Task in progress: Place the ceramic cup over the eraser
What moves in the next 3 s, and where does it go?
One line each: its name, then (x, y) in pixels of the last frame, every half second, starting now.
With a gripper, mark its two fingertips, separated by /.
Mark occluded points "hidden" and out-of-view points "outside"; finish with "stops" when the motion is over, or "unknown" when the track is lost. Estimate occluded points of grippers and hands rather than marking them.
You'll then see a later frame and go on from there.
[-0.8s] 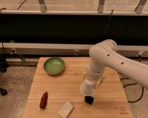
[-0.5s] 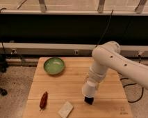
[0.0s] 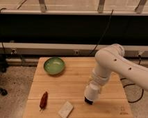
white cup: (92, 93) (91, 94) (90, 96) (89, 97) (88, 99) (87, 99) (88, 100)
robot's right gripper: (95, 89)/(94, 88) (94, 91)/(93, 90) (92, 92)/(91, 91) (91, 94)/(90, 93) (92, 97)/(88, 93) (96, 102)/(82, 89) (97, 103)/(82, 89)

